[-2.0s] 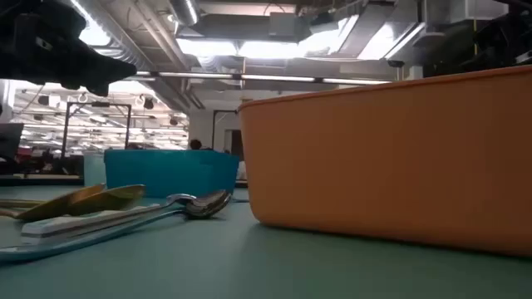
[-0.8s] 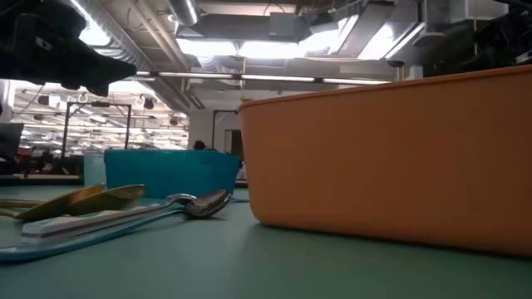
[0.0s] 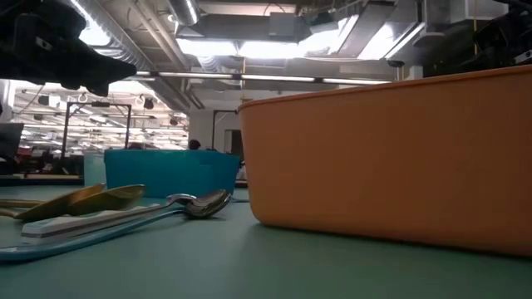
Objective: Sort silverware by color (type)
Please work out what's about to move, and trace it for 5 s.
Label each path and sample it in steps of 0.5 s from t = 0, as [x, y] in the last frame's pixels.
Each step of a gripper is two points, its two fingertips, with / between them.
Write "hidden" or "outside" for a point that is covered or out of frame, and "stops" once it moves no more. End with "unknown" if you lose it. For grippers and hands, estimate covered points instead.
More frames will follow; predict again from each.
robot's right gripper: [423, 75]/[423, 75] [421, 73]/[415, 80] [416, 72]/[408, 86] [416, 65]/[408, 80] [418, 46]/[409, 62] [394, 46]/[391, 52] [417, 83]/[406, 80] [431, 126]/[415, 124] [446, 158]/[425, 158] [454, 178]/[432, 179] [459, 192]/[437, 191]

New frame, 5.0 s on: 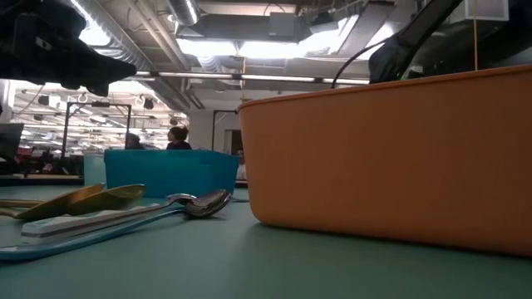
gold spoon: hidden hidden hidden hidden hidden hidden [359, 104] [361, 65] [367, 42] [356, 71] [332, 101]
robot's right gripper: [459, 192]/[437, 191] [453, 196]/[433, 195] [447, 196]/[437, 195] [441, 196]/[437, 196] [446, 194]/[445, 194] [456, 168]/[456, 168] [384, 121]/[384, 121] [376, 75]/[376, 76] [384, 38]/[384, 38] [396, 87]/[396, 87] [380, 99]/[380, 101]

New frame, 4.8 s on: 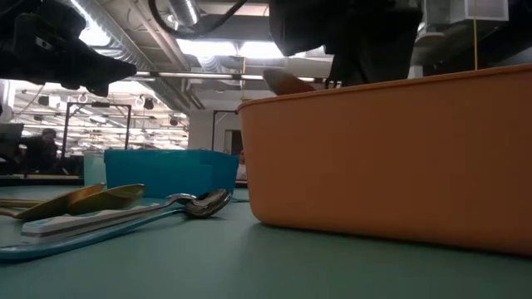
robot's right gripper: [382, 100]/[382, 101] [374, 107]/[373, 108] [373, 109]/[372, 110] [377, 101]/[369, 117] [376, 101]/[365, 121] [403, 89]/[390, 109] [384, 41]/[376, 51] [407, 25]/[402, 32] [428, 106]/[430, 108] [442, 179]/[447, 179] [426, 179]/[431, 180]

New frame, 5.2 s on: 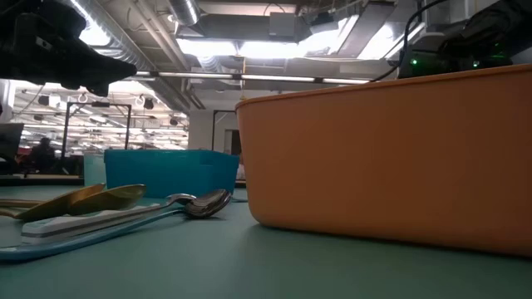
robot's right gripper: [427, 179]/[431, 180] [435, 198]/[438, 197] [436, 202]/[438, 201] [438, 202]/[439, 202] [433, 193]/[433, 193] [409, 150]/[409, 150] [379, 49]/[379, 49] outside [516, 64]/[516, 65] [440, 95]/[439, 97] [416, 120]/[415, 122]

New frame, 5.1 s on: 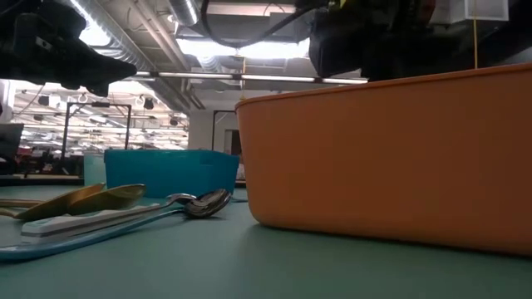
robot's left gripper: [135, 70]/[135, 70] [135, 70]/[135, 70] [135, 70]/[135, 70] [135, 70]/[135, 70] [136, 70]/[136, 70] [139, 48]/[134, 39] [145, 33]/[141, 20] [162, 45]/[164, 31] [45, 89]/[62, 80] outside outside
robot's right gripper: [414, 124]/[413, 126] [404, 140]/[403, 141] [405, 140]/[404, 142] [408, 134]/[401, 146] [410, 114]/[399, 135] [391, 73]/[382, 86] [400, 65]/[393, 71] [418, 79]/[411, 84] stops

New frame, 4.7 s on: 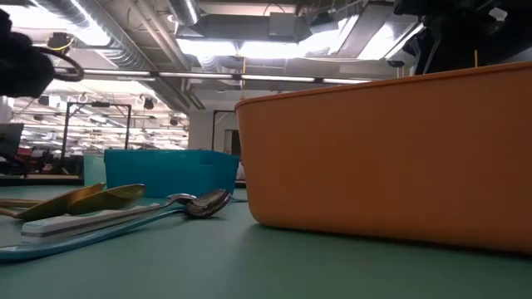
silver fork: hidden hidden hidden [7, 192] [8, 180] [24, 146] [56, 129] [92, 130] [127, 130] hidden hidden
gold spoon: [75, 202] [75, 202] [75, 202] [88, 203] [95, 203] stops
white-handled silver utensil: [108, 218] [108, 218] [108, 218] [119, 220] [125, 220] stops
blue-handled silver spoon: [106, 233] [106, 233] [106, 233] [119, 235] [125, 236] stops
robot's left gripper: outside outside outside outside outside outside [76, 116]/[76, 116] [118, 121]/[118, 121] [144, 126]/[144, 126] [126, 156]/[127, 156] [120, 173]/[120, 173]
robot's right gripper: [419, 81]/[411, 85] [419, 81]/[411, 85] [419, 81]/[411, 85] [419, 81]/[411, 85] [419, 81]/[411, 85] [419, 81]/[410, 85] [418, 80]/[409, 85] [410, 74]/[402, 79] [406, 72]/[400, 78] stops

